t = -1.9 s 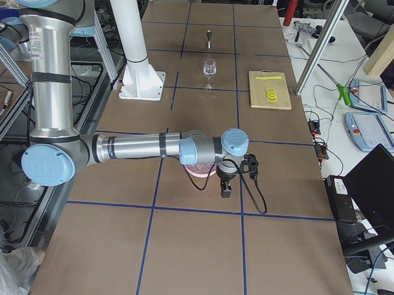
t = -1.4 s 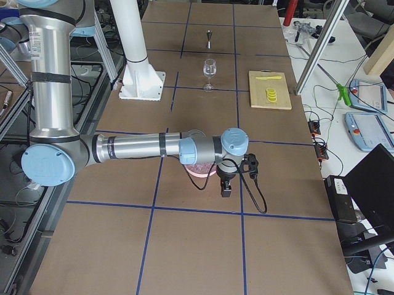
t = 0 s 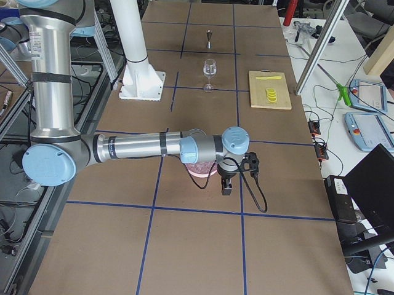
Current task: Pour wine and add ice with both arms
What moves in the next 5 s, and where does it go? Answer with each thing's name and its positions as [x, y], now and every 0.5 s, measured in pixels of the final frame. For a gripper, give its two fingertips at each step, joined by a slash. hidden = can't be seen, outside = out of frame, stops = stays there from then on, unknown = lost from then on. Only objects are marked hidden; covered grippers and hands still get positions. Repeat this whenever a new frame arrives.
robot's left gripper: outside outside outside/[217, 1] [223, 7]/[218, 10] [218, 17]/[214, 20] [215, 21]/[210, 26] [212, 24]/[208, 30] [208, 28]/[205, 33] [208, 28]/[205, 34] [206, 32]/[204, 37] [207, 37]/[204, 43]

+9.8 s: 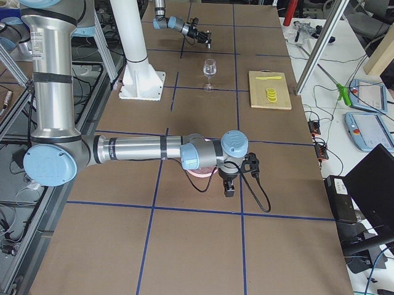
robot's left gripper: [209, 42]/[209, 43] [209, 41]/[209, 43] [209, 41]/[209, 43] [210, 41]/[209, 42] [211, 37]/[210, 39] [212, 40]/[212, 42] [215, 42]/[214, 44] [218, 46]/[217, 48] [218, 46]/[218, 48] [218, 46]/[217, 48] [217, 49]/[216, 52]

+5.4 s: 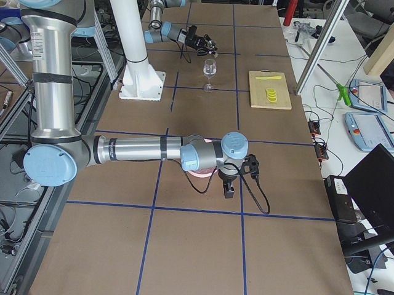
steel jigger: [212, 47] [211, 50] [210, 51] [212, 51] [214, 51] [215, 51] [215, 50] [215, 46] [214, 41] [213, 35] [212, 29]
robot's left gripper: [216, 50]/[215, 54] [215, 53]/[213, 56] [216, 52]/[214, 55] [217, 51]/[216, 54] [219, 50]/[217, 53] [219, 48]/[218, 51] [219, 49]/[218, 52] [220, 45]/[219, 48] [220, 38]/[219, 42] [218, 32]/[217, 35] [217, 25]/[216, 28]

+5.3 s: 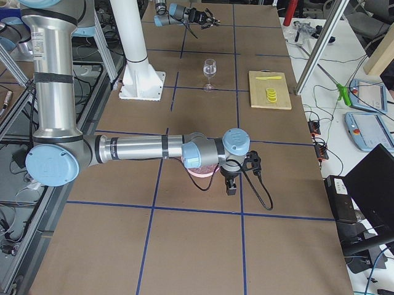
steel jigger: [211, 25] [213, 22] [213, 21] [212, 22] [211, 25] [210, 28] [209, 30] [207, 33] [206, 35] [205, 37] [203, 38]
robot's left gripper: [216, 22]/[215, 25] [216, 22]/[214, 25] [215, 22]/[214, 25] [214, 23]/[213, 25] [212, 27]/[212, 29] [211, 30]/[210, 31] [209, 33]/[208, 35] [208, 35]/[208, 37] [207, 37]/[206, 39] [205, 39]/[204, 41] [204, 41]/[203, 42]

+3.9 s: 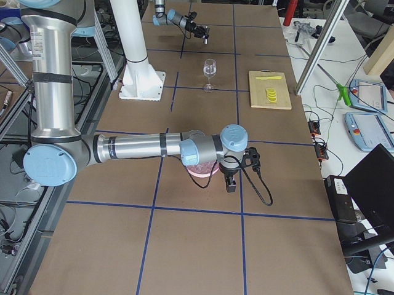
robot's left gripper: [207, 37]/[206, 39] [205, 39]/[204, 41] [204, 41]/[203, 42] [204, 40]/[202, 42] [203, 39]/[199, 44] [200, 38]/[194, 42] [198, 27]/[191, 33] [202, 21]/[195, 27] [207, 20]/[201, 25] [210, 18]/[206, 21] [208, 17]/[204, 20]
robot's right gripper: [224, 168]/[228, 188] [224, 168]/[228, 187] [224, 167]/[227, 186] [223, 167]/[227, 186] [223, 166]/[227, 186] [223, 163]/[227, 182] [220, 154]/[224, 172] [217, 135]/[218, 152] [205, 143]/[206, 159] [199, 147]/[201, 164] [207, 142]/[210, 157]

